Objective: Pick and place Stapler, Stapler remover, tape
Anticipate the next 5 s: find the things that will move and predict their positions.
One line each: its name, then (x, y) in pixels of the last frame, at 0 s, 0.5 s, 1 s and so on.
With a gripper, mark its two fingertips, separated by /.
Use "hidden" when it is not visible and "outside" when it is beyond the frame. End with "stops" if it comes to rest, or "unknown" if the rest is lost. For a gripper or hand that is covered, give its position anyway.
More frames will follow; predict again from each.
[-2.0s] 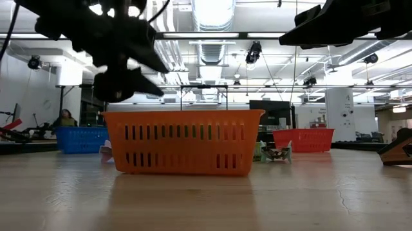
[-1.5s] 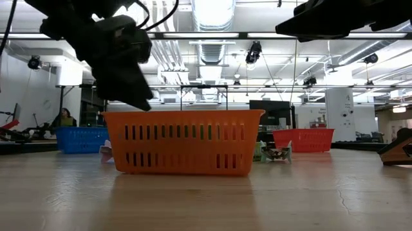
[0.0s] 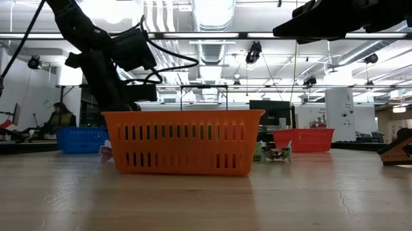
small green tape pack: hidden hidden hidden (123, 112) (89, 117) hidden hidden hidden hidden hidden hidden
robot's left gripper: (140, 149)/(139, 152) (140, 148)/(140, 149) (142, 131)/(143, 133) (113, 103)/(117, 106) (94, 111)/(101, 115) (100, 112)/(113, 116) (138, 116)/(152, 108) (150, 138)/(166, 131) (148, 153)/(164, 150) (148, 153)/(157, 153) (149, 149)/(155, 150)
robot's right gripper: (275, 34)/(275, 34) (275, 35)/(275, 35) (275, 35)/(275, 35) (275, 36)/(275, 37) (276, 37)/(276, 37) (276, 39)/(276, 39) (276, 39)/(276, 39) (278, 43)/(278, 43) (279, 47)/(279, 47) stops

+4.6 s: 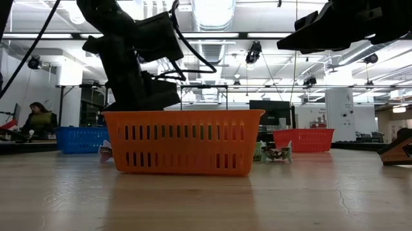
small green tape pack: hidden hidden hidden (107, 112) (96, 118) hidden hidden hidden hidden hidden hidden
robot's left gripper: (149, 153)/(156, 153) (147, 148)/(153, 149) (132, 124)/(138, 126) (108, 99)/(114, 102) (99, 112)/(104, 116) (90, 116)/(98, 122) (126, 106)/(137, 109) (194, 78)/(205, 69) (230, 91)/(243, 81) (241, 108)/(256, 101) (242, 128)/(257, 123)
robot's right gripper: (279, 47)/(279, 47) (279, 47)/(279, 47) (279, 47)/(279, 47) (279, 47)/(279, 47) (279, 47)/(279, 47) (279, 47)/(279, 47) (279, 47)/(279, 47) (278, 45)/(278, 45) (287, 16)/(287, 16) (295, 22)/(295, 22) (296, 23)/(296, 23)

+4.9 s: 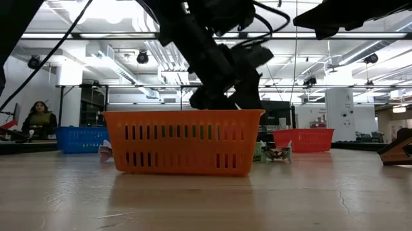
small green tape pack: (255, 151) (255, 151) (254, 153) (227, 133) (200, 113) (145, 82) (107, 96) (88, 111) hidden hidden hidden
robot's left gripper: (243, 124)/(257, 118) (246, 142)/(261, 137) (244, 144)/(256, 140) (249, 142)/(252, 141) (220, 114)/(222, 114) (150, 78)/(152, 79) (112, 90)/(115, 93) (97, 112)/(100, 116) (98, 114)/(103, 118) (121, 103)/(127, 108) (117, 115)/(122, 117)

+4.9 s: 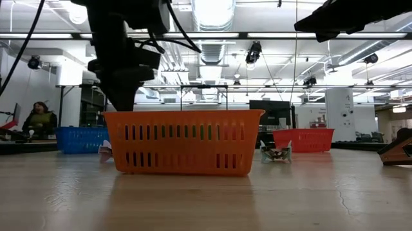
pink staple remover: (109, 152) (109, 152) (109, 152) (107, 153) (106, 153) (145, 115) (190, 73) (234, 31) hidden hidden hidden
robot's left gripper: (123, 111)/(128, 114) (105, 128)/(109, 127) (104, 138)/(109, 135) (108, 140)/(111, 139) (110, 140)/(111, 139) (125, 135)/(125, 135) (158, 95)/(158, 95) (220, 27)/(220, 27) outside outside outside
robot's right gripper: (297, 28)/(297, 28) (297, 28)/(297, 28) (297, 29)/(297, 29) (297, 30)/(297, 30) (297, 31)/(297, 31) (298, 32)/(298, 32) (293, 32)/(293, 32) (295, 18)/(295, 18) outside outside outside

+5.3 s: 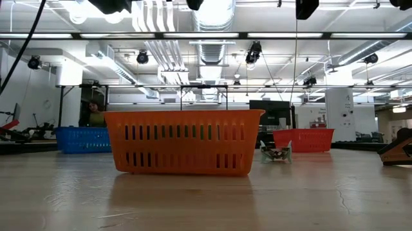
pink staple remover: hidden hidden hidden hidden (281, 41) (287, 75) hidden hidden hidden hidden hidden
robot's right gripper: outside outside outside outside (290, 49)/(290, 49) (294, 83)/(294, 83) (299, 115)/(299, 115) (303, 130)/(303, 130) (300, 124)/(303, 123) (285, 99)/(287, 100) (324, 89)/(323, 96)

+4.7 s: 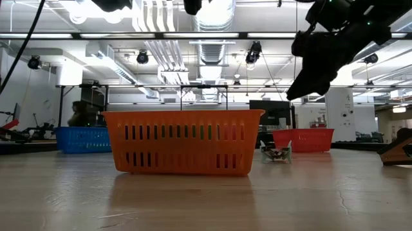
black and orange stapler: (402, 149) (402, 149) (402, 149) (402, 149) (402, 149) (402, 149) (402, 149) (401, 147) (396, 141) (338, 125) (296, 115)
robot's right gripper: (287, 96)/(288, 99) (362, 93)/(362, 101) outside outside (409, 118)/outside (407, 123)/outside outside (411, 131)/outside (401, 129)/(401, 129) (348, 103)/(348, 103) (304, 106)/(304, 106)

